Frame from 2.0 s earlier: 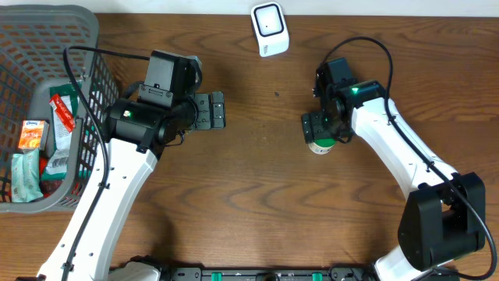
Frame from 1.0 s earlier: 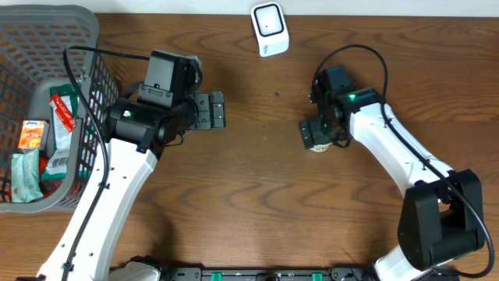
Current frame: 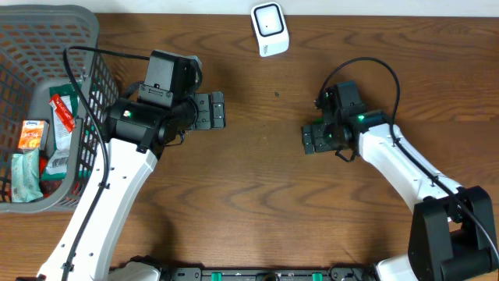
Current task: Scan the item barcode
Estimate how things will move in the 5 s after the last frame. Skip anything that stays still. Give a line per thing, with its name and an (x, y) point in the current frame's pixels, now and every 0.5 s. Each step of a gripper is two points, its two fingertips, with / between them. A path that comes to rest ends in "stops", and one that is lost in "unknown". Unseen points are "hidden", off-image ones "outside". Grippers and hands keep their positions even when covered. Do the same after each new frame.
small jar with green lid: (318, 135) (317, 134) (318, 136) (319, 140) (309, 157) (307, 155) (306, 149) (306, 143) stops
robot's left gripper: (187, 104)/(227, 103) (187, 104)/(227, 103) (187, 104)/(227, 103) (187, 104)/(227, 103) (187, 104)/(227, 103) (187, 104)/(227, 103) (187, 104)/(227, 103) (187, 104)/(227, 103) (188, 95)/(229, 95) (187, 94)/(226, 93) (12, 93)/(54, 60)
robot's right gripper: (304, 140)/(336, 136) (308, 140)/(331, 137) (312, 136)/(334, 134) (311, 139)/(334, 139) (295, 160)/(316, 161) (298, 153)/(318, 153) (293, 151)/(325, 149) (294, 127)/(327, 126) (326, 94)/(360, 99) (345, 91)/(378, 99) (345, 91)/(378, 99)

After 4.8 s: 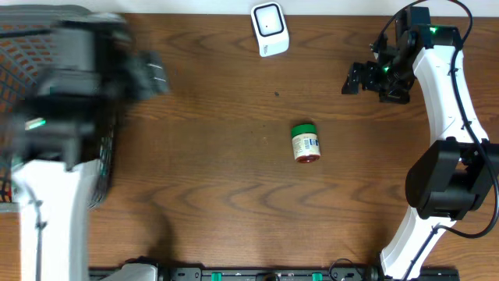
red stick sachet: hidden (62, 112) (62, 112) (62, 112) (64, 115) (51, 89) (35, 56) (124, 88) (213, 119) (270, 139) (270, 139)
robot's left gripper: (113, 72)/(158, 59) outside/(13, 66) (23, 109)/(47, 90) (45, 129)/(67, 113) (55, 132)/(70, 122) (52, 116)/(53, 116) (46, 66)/(48, 65) (195, 109)/(196, 109) (255, 131)/(256, 131) (261, 138)/(281, 138) (247, 125)/(265, 126)

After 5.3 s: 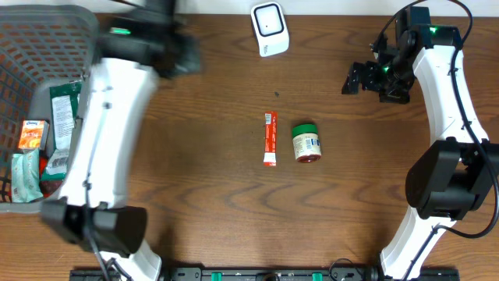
robot's left gripper: (163, 60)/(187, 54) outside/(25, 85) (15, 153)/(37, 124) (35, 175)/(57, 149) (40, 176)/(62, 150) (31, 164)/(53, 138) (34, 175)/(57, 149) (55, 167)/(72, 145) (37, 138)/(60, 113) (39, 136)/(67, 118) (57, 138)/(79, 126)

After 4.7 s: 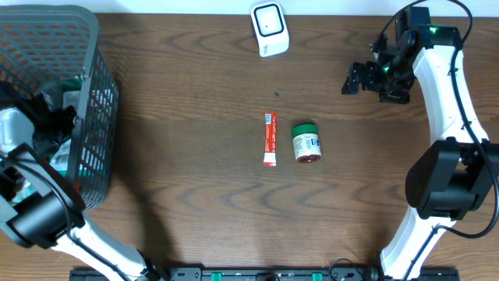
large green and white flat packet: (70, 127) (67, 118) (64, 108) (45, 89) (36, 77) (111, 88) (189, 107) (229, 124) (238, 133) (244, 136) (245, 137)
robot's left gripper: (51, 143)/(79, 127) (63, 136)/(74, 130) (58, 120)/(59, 120) (23, 99)/(24, 98) outside (90, 78)/(92, 78) (191, 115)/(192, 115) (218, 121)/(219, 120) (226, 130)/(227, 130) (232, 135)/(233, 134) (233, 135)/(234, 135)

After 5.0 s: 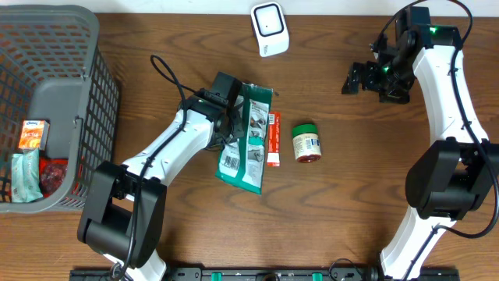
red stick sachet: (274, 139) (279, 140) (286, 140) stops
large green and white flat packet: (245, 137) (253, 141) stops
small mint green wipes pack: (26, 176) (26, 176) (26, 176) (26, 176) (26, 176) hidden hidden hidden (26, 176) (26, 176) (26, 163)
robot's left gripper: (233, 135)/(234, 135) (240, 140)/(241, 139) (238, 134)/(245, 133) (252, 152)/(254, 152) (231, 133)/(247, 132) (40, 86)/(66, 65) outside/(20, 133) (16, 174)/(40, 156) (16, 182)/(39, 165) (16, 181)/(31, 169) (24, 176)/(29, 172)

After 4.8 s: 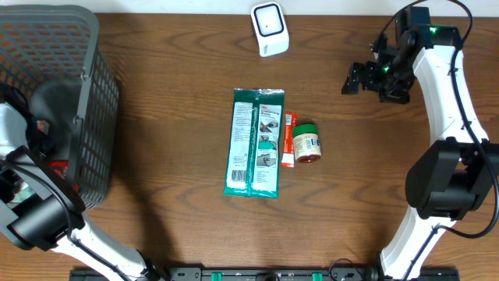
small mint green wipes pack: (26, 176) (27, 143) (28, 110) (30, 76) (113, 103) (197, 129) (215, 135) (215, 135) (218, 135) stops
robot's left gripper: (19, 181)/(34, 169) (25, 173)/(26, 172) outside (71, 88)/(73, 87) (199, 116)/(200, 116) (225, 132)/(226, 132) (220, 117)/(237, 115) (226, 114)/(227, 114) (231, 129)/(233, 129) (230, 112)/(234, 112) (214, 136)/(216, 135)

